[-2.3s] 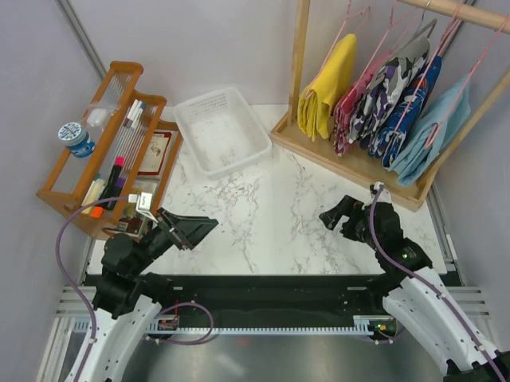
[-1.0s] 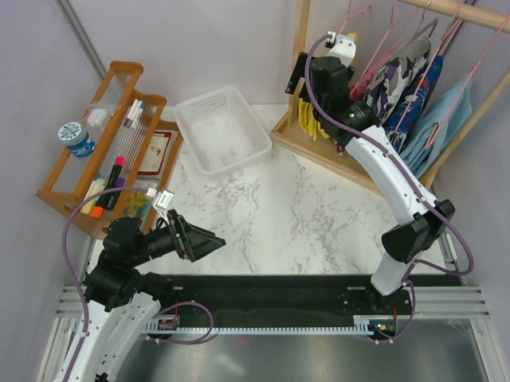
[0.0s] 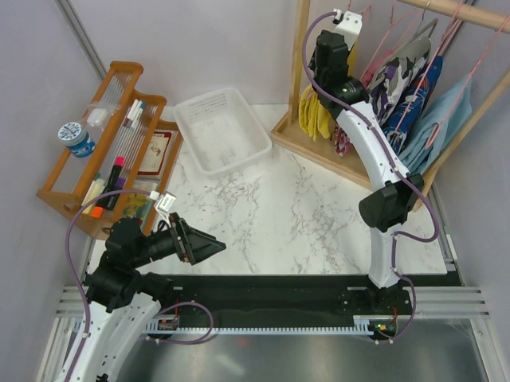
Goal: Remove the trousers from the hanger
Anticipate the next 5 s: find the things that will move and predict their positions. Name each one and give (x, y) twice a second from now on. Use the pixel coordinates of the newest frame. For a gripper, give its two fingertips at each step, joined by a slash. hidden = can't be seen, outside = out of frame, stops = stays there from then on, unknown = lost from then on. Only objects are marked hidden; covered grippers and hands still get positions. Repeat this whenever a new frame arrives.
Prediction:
yellow trousers: (327, 88) (325, 86) (326, 86) (324, 90) (320, 109) (315, 142) (315, 170) (318, 178) (319, 176) (318, 171) (322, 167)
pink wire hanger: (339, 45) (337, 43) (337, 42) (338, 47) (335, 61) (329, 87) (322, 116) (325, 129) (329, 131) (336, 134) (348, 140)
robot's left gripper: (215, 237)/(225, 243) (215, 237)/(224, 243) (215, 236)/(224, 242) (214, 235)/(223, 242) (212, 225)/(221, 230) (236, 203)/(249, 210) (292, 187)/(315, 208) (304, 175)/(325, 191) (307, 172)/(329, 187) (303, 169)/(323, 181) (298, 173)/(323, 194)
robot's right gripper: (323, 53)/(335, 56) (325, 50)/(326, 50) (325, 48)/(325, 48) (331, 37)/(331, 37) (329, 63)/(329, 63) (321, 108)/(321, 108) (315, 131)/(315, 131) (318, 141)/(318, 141) (323, 142)/(323, 142) (325, 146)/(325, 146) (333, 153)/(333, 153)

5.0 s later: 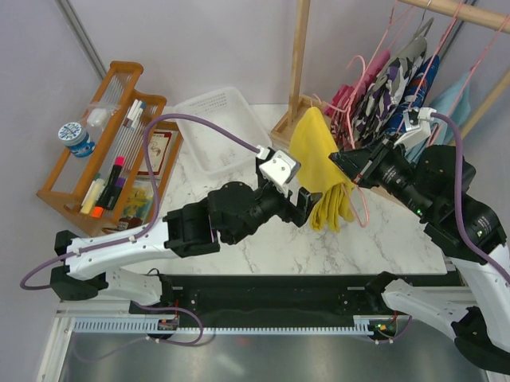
yellow trousers: (322, 168) (321, 156) (323, 149) (325, 143) (322, 144) (326, 147) (328, 144) (328, 149) (324, 166) (312, 168) (271, 144)
pink wire hanger: (348, 141) (350, 130) (352, 122) (357, 120) (357, 121) (357, 122) (362, 122) (363, 129) (351, 139) (337, 151) (329, 167)
robot's left gripper: (296, 173)/(321, 193) (313, 175)/(336, 192) (311, 164)/(333, 180) (326, 151)/(343, 161) (317, 155)/(339, 170) (316, 154)/(339, 169) (330, 153)/(346, 164) (339, 157)/(339, 157) (321, 152)/(321, 152) (300, 124)/(300, 124) (257, 99)/(257, 99)
robot's right gripper: (333, 154)/(333, 154) (328, 146)/(328, 146) (339, 133)/(339, 133) (342, 133)/(342, 133) (343, 136)/(343, 136) (343, 136)/(343, 136) (346, 136)/(346, 136) (351, 140)/(351, 140) (338, 150)/(338, 150) (327, 166)/(327, 166) (323, 181)/(323, 181)

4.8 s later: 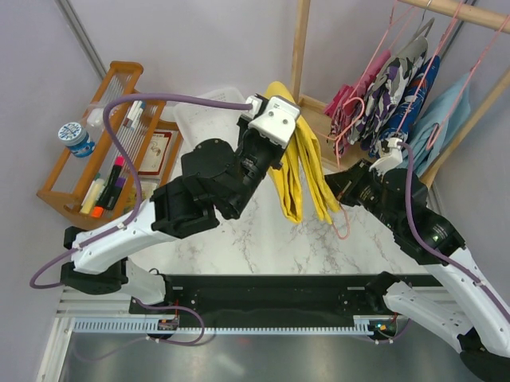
yellow trousers: (299, 155) (226, 128) stops
pink wire hanger: (331, 161) (327, 177) (327, 179) (326, 181) (323, 181) (322, 179) (323, 166) (319, 153) (315, 148) (314, 147) (338, 133)
robot's left gripper: (284, 113)/(284, 113) (209, 86)/(209, 86) (202, 82)/(202, 82) (207, 89)/(207, 89) (214, 96)/(214, 96) (205, 98)/(222, 98) (247, 156)/(260, 161) (297, 213)/(306, 222) (319, 205)/(332, 213) (327, 205)/(339, 211) (332, 210)/(332, 210)
robot's right gripper: (323, 177)/(323, 177) (324, 190)/(324, 190) (325, 196)/(325, 196) (322, 196)/(322, 196) (318, 196)/(318, 196) (317, 195)/(317, 195) (319, 181)/(319, 181) (312, 165)/(312, 165) (308, 163)/(308, 163) (307, 162)/(307, 162) (313, 159)/(313, 160)

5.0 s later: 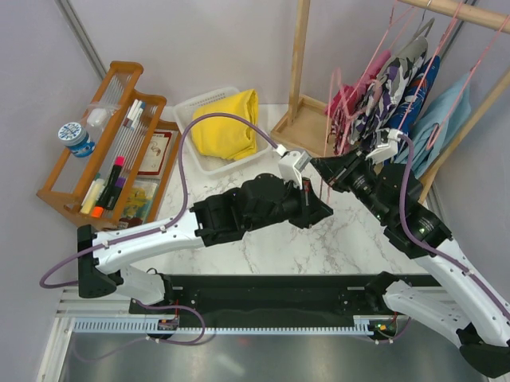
pink wire hanger: (340, 131) (328, 129) (313, 105) (337, 66) (344, 39) (338, 32) (335, 39) (334, 42) (330, 37) (339, 34) (335, 34)
robot's left gripper: (331, 210)/(331, 210) (311, 198)/(311, 198) (303, 168)/(303, 168) (331, 120)/(331, 120) (335, 89)/(335, 89) (335, 79)/(335, 79) (331, 89)/(331, 89) (311, 105)/(317, 94) (275, 115)/(287, 109) (265, 144)/(275, 145) (307, 143)/(315, 148)
robot's right gripper: (313, 160)/(314, 160) (311, 166)/(328, 171) (342, 173)/(363, 177) (347, 180)/(368, 183) (349, 180)/(369, 184) (346, 178)/(366, 182) (345, 178)/(364, 182) (346, 174)/(366, 178) (342, 167)/(364, 173) (334, 156)/(360, 162) (345, 157)/(365, 163)

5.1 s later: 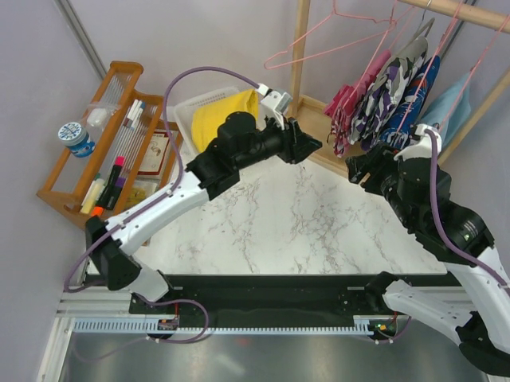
robot's left gripper: (313, 138)/(321, 143) (349, 105)/(357, 109) (360, 101)/(364, 103) (347, 122)/(353, 126) (358, 95)/(361, 97) (359, 94)/(364, 97) (360, 89)/(360, 89) (359, 93)/(359, 93) (349, 98)/(359, 105) (348, 95)/(361, 105) (348, 103)/(354, 108)
robot's right gripper: (349, 159)/(368, 164) (357, 175)/(376, 180) (362, 182)/(379, 186) (363, 183)/(380, 188) (363, 185)/(379, 189) (360, 186)/(375, 190) (357, 186)/(373, 189) (355, 185)/(370, 189) (347, 181)/(365, 185) (352, 175)/(371, 180) (355, 176)/(374, 181)

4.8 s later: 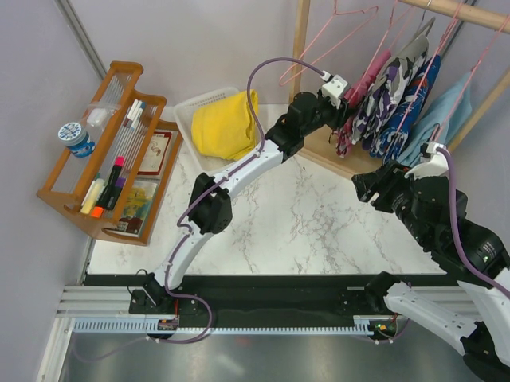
pink camouflage trousers: (357, 103) (357, 103) (348, 108) (342, 110) (330, 106) (307, 129) (277, 163) (261, 190) (259, 200) (260, 201) (265, 205)
pink wire hanger: (381, 49) (384, 48) (378, 49) (373, 48) (361, 37) (342, 52) (312, 77) (294, 109) (294, 123) (290, 125) (280, 143)
robot's left gripper: (347, 103)/(355, 110) (351, 105)/(351, 105) (340, 100)/(342, 101) (336, 95)/(338, 95) (326, 78)/(327, 79) (300, 96)/(302, 96) (260, 135)/(262, 136) (239, 161)/(240, 162) (243, 171)/(244, 173) (241, 176)/(242, 177) (226, 177)/(241, 202)
robot's right gripper: (354, 176)/(373, 181) (354, 176)/(373, 181) (351, 176)/(370, 180) (347, 167)/(367, 172) (343, 163)/(362, 167) (327, 152)/(346, 155) (297, 137)/(313, 141) (284, 124)/(296, 129) (273, 120)/(283, 125) (274, 118)/(276, 120) (261, 140)/(261, 140)

